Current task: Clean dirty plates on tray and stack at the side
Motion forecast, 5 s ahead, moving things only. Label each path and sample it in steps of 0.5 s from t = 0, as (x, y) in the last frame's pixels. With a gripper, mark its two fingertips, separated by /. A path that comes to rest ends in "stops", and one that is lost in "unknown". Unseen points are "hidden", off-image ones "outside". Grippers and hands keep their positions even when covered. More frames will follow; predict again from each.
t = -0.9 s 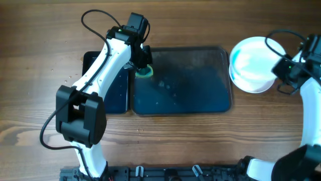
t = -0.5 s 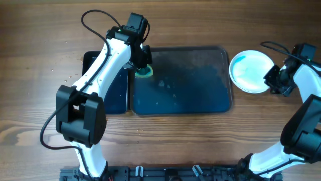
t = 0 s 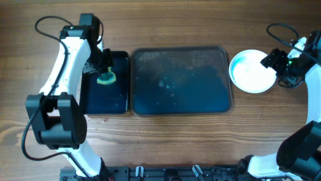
green and yellow sponge: (106, 76) (106, 88) (105, 84) stops
robot's left gripper: (106, 72)/(106, 72) (97, 88)/(112, 84) (85, 60)/(112, 55) (85, 60)/(112, 55) (85, 60)/(112, 55) (85, 60)/(112, 55) (85, 60)/(112, 55) (84, 61)/(111, 56) (60, 62)/(92, 58) (75, 92)/(103, 90) (76, 94)/(104, 93)
robot's right gripper: (262, 62)/(277, 74) (253, 63)/(273, 75) (252, 72)/(283, 73) (251, 99)/(285, 99) (242, 87)/(276, 80) (228, 93)/(256, 87) (226, 95)/(253, 91) stops

